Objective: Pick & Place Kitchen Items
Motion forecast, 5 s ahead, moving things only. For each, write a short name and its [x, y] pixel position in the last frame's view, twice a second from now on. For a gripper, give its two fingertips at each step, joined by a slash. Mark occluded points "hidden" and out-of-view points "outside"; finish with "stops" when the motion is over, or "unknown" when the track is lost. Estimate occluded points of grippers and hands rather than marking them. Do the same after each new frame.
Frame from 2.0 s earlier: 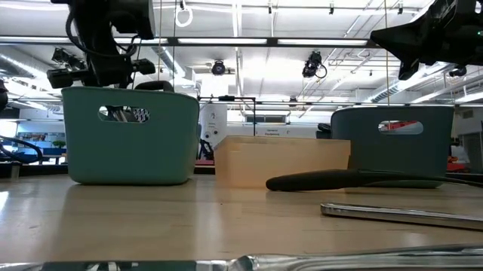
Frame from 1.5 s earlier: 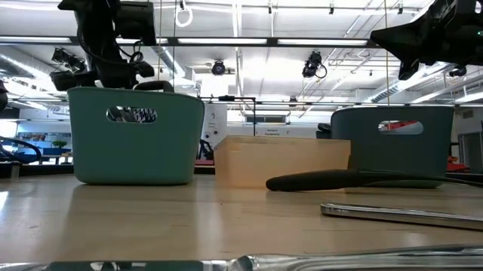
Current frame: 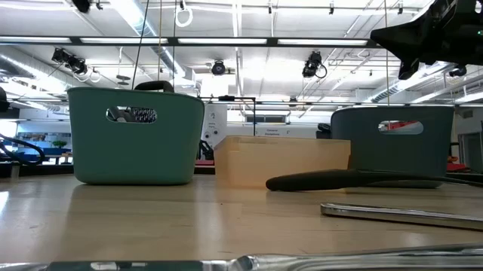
black ladle: [398, 179] [398, 179] [398, 179] [398, 179] [398, 179] [398, 179] [398, 179] [398, 179] [398, 179] [397, 169] [392, 116]
robot's left gripper: outside outside outside [121, 30]/[121, 30] [118, 28]/[118, 28] stops
robot's right gripper: [371, 34]/[370, 35] [371, 35]/[370, 36] [370, 37]/[370, 37] [370, 38]/[370, 39] [366, 26]/[366, 27] [335, 42]/[334, 46] [351, 88]/[341, 92] [391, 142]/[380, 139] [395, 180]/[384, 173] [397, 194]/[389, 191] [384, 155]/[379, 155]

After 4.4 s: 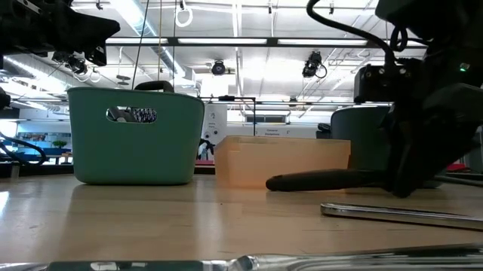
black ladle: [398, 179] [393, 126] [397, 40] [435, 26] [448, 39] [447, 52] [437, 34] [409, 26] [381, 64] [365, 98] [358, 122]
robot's left gripper: [119, 28]/[117, 27] [119, 27]/[117, 26] [119, 28]/[117, 27] [115, 24]/[114, 23] [123, 31]/[122, 30] [125, 33]/[124, 32] stops
robot's right gripper: [397, 194]/[386, 190] [394, 181]/[389, 180] [355, 28]/[352, 31] outside outside [415, 5]/[410, 9] outside outside [342, 43]/[343, 45] [328, 90]/[330, 91] [319, 117]/[321, 118]

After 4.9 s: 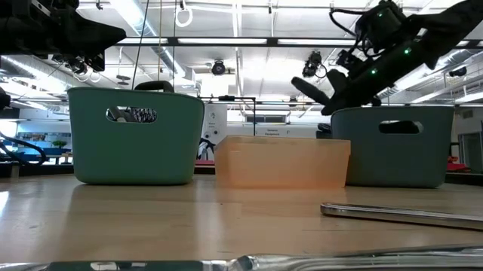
black ladle: [358, 117] [358, 140] hidden hidden hidden hidden hidden hidden hidden hidden hidden
robot's right gripper: [320, 113]/[322, 113] [322, 138]/[323, 138] [320, 142]/[324, 144] [315, 126]/[320, 129] [332, 37]/[332, 41] outside outside [390, 18]/[389, 19] [364, 47]/[364, 48] [356, 49]/[351, 58] [397, 95]/[382, 111]

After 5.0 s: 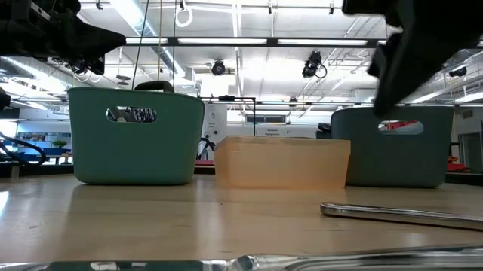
silver table knife: [449, 220] [449, 220] [449, 220] [453, 217] [444, 214] [438, 212] [433, 211] stops
robot's left gripper: [125, 41]/[124, 40] [125, 41]/[124, 40] [125, 41]/[124, 40] [125, 41]/[124, 40] [125, 41]/[124, 40] [125, 41]/[124, 40] [124, 41]/[123, 40] [139, 20]/[139, 19] [236, 26]/[235, 25] [331, 104]/[330, 94] [325, 148]/[320, 142]
robot's right gripper: [397, 95]/[382, 111] [417, 143]/[394, 158] [458, 223]/[427, 217] [467, 238]/[443, 228] [418, 225]/[410, 222] [391, 198]/[385, 196] [379, 176]/[378, 175] [424, 138]/[423, 138] outside outside outside

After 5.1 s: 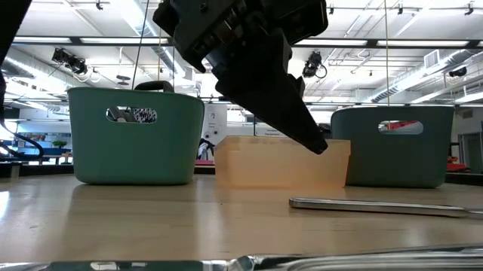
silver table knife: [432, 211] [426, 210] [415, 211] [402, 211] [389, 212] [389, 212] [376, 210] [363, 198] [376, 175] [379, 167] [379, 165]
robot's left gripper: [324, 148]/[319, 143] [323, 150]/[316, 143] [301, 174]/[286, 171] [301, 207]/[288, 215] [295, 212]/[277, 226] [254, 230]/[230, 244] [250, 233]/[239, 240] [248, 191]/[239, 197] [272, 151]/[265, 155] [278, 140]/[271, 144] [279, 138]/[272, 143]
robot's right gripper: outside outside outside outside outside outside outside outside outside outside [399, 149]/[388, 148]

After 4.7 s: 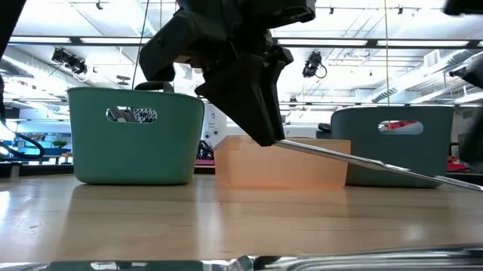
silver table knife: [380, 166] [379, 164] [376, 145] [349, 114] [298, 103] [253, 105] hidden hidden hidden hidden hidden
robot's left gripper: [278, 140]/[271, 144] [279, 138]/[272, 142] [279, 133]/[273, 138] [268, 86]/[263, 90] [240, 68]/[237, 70] [216, 88]/[213, 89] [225, 107]/[219, 108] [232, 140]/[226, 141] [227, 150]/[226, 150] [215, 30]/[215, 30] outside
robot's right gripper: outside/[470, 159] [367, 148]/[361, 147] [356, 116]/[357, 117] [398, 35]/[390, 57] outside outside [473, 194]/[471, 195] [479, 206]/[478, 206] [479, 206]/[478, 206] [468, 202]/[467, 202] [472, 203]/[470, 203]

